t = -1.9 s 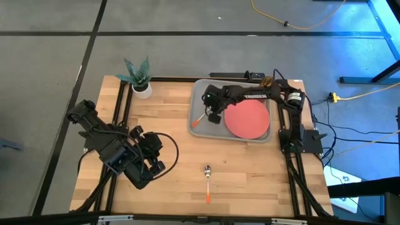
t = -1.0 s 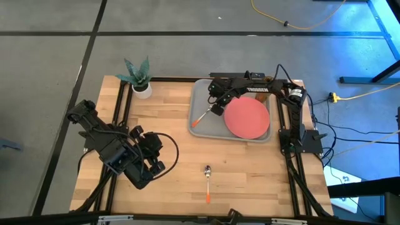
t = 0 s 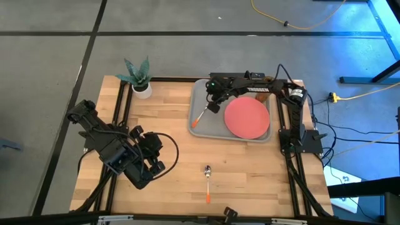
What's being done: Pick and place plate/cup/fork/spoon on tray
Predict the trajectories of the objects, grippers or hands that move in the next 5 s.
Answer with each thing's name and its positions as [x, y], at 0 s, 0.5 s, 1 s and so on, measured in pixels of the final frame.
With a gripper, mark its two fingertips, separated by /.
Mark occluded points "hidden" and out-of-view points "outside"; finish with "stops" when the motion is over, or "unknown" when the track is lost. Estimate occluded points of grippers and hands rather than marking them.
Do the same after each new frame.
robot's left gripper: [161, 144]/[162, 145] [162, 144]/[163, 145] [162, 143]/[163, 145] [162, 143]/[163, 145] [162, 143]/[163, 145] [162, 143]/[163, 144] [162, 144]/[164, 146] [184, 168]/[185, 170] [199, 172]/[200, 174] [206, 177]/[207, 179] [207, 164]/[208, 166]
robot's right gripper: [213, 100]/[213, 100] [214, 102]/[214, 102] [210, 101]/[210, 100] [206, 102]/[206, 102] [203, 100]/[203, 100] [203, 108]/[203, 108] [212, 126]/[212, 126] [229, 152]/[229, 152] [241, 160]/[241, 160] [241, 167]/[241, 167] [238, 173]/[238, 173]

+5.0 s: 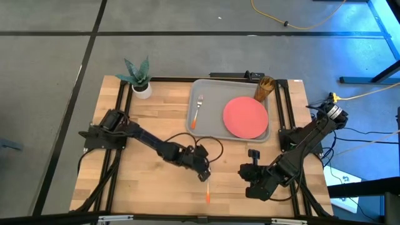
spoon with orange handle: [208, 184] [208, 184] [208, 185] [208, 185] [208, 185] [208, 185] [208, 185] [211, 184] [215, 182] [220, 175] [226, 168]
robot's left gripper: [207, 164]/[208, 166] [205, 163]/[206, 165] [204, 165]/[205, 167] [206, 166]/[206, 168] [209, 166]/[210, 168] [209, 166]/[209, 168] [209, 166]/[210, 168] [211, 168]/[211, 168] [211, 167]/[211, 167] [213, 158]/[213, 158] [217, 155]/[217, 155]

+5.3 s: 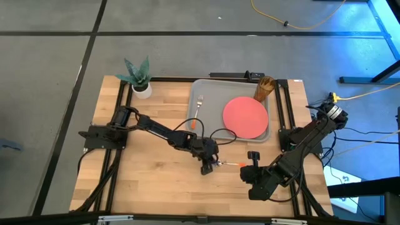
robot's left gripper: [216, 163]/[216, 163] [212, 176]/[212, 177] [213, 169]/[212, 170] [212, 164]/[211, 165] [212, 166]/[211, 166] [214, 164]/[213, 165] [214, 164]/[213, 164] [213, 164]/[212, 164] [213, 164]/[212, 165] [218, 164]/[217, 164] [219, 167]/[218, 167]

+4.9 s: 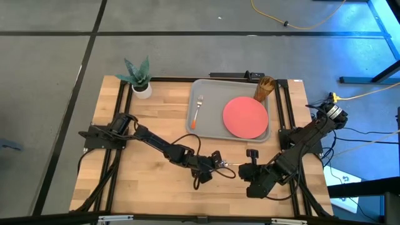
spoon with orange handle: [234, 164] [234, 166] [234, 167] [234, 169] [234, 170] [234, 170] [234, 170] [234, 170] [234, 170] [231, 167] [224, 159]
robot's left gripper: [219, 167]/[218, 167] [219, 167]/[218, 167] [219, 165]/[219, 166] [219, 166]/[219, 166] [220, 165]/[219, 165] [219, 168]/[218, 169] [205, 182]/[204, 183] [192, 194]/[192, 196] [189, 200]/[188, 201] stops
robot's right gripper: [239, 173]/[239, 173] [239, 173]/[239, 173] [239, 173]/[239, 173] [239, 173]/[239, 173] [239, 173]/[239, 173] [238, 171]/[238, 171] [235, 167]/[236, 165] [232, 169]/[233, 167] [228, 169]/[229, 167] [229, 168]/[230, 167] [222, 162]/[222, 162]

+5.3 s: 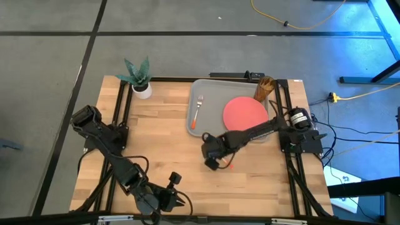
spoon with orange handle: [220, 155] [209, 129] [204, 113] [203, 113] [203, 114] [202, 114] [201, 114] [201, 114] [201, 114] hidden hidden
robot's left gripper: [185, 203]/[184, 205] [183, 201]/[182, 203] [177, 200]/[177, 201] [177, 199]/[176, 200] [177, 199]/[176, 201] [176, 199]/[175, 200] [175, 200]/[174, 201] [177, 197]/[176, 198] [195, 157]/[195, 158] [210, 123]/[210, 123] [215, 117]/[215, 117]
robot's right gripper: [215, 154]/[215, 154] [207, 125]/[207, 125] [203, 110]/[203, 110] [203, 109]/[203, 109] [203, 111]/[203, 111] [201, 110]/[202, 110] [200, 110]/[202, 111] [208, 102]/[210, 102] [236, 108]/[237, 107] [258, 111]/[258, 111] [251, 122]/[251, 122]

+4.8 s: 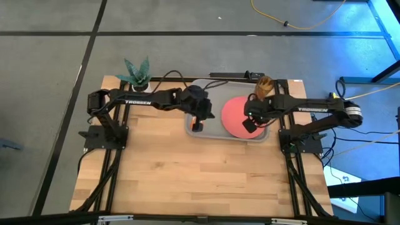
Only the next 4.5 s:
amber translucent cup: [262, 89] [262, 89] [262, 89] [262, 87] [259, 91] [250, 97] [247, 101] stops
robot's left gripper: [215, 118]/[215, 118] [215, 118]/[215, 118] [215, 129]/[215, 129] [215, 138]/[215, 138] [215, 138]/[215, 138] [213, 125]/[213, 126] [213, 121]/[213, 123] [212, 116]/[211, 118] [203, 124]/[203, 125] [220, 115]/[219, 117]
robot's right gripper: [256, 120]/[256, 120] [254, 115]/[254, 115] [262, 107]/[263, 107] [263, 104]/[263, 104] [264, 107]/[264, 107] [256, 112]/[256, 111] [254, 110]/[254, 110] [249, 118]/[251, 115] [251, 127]/[253, 124] [252, 121]/[254, 118]

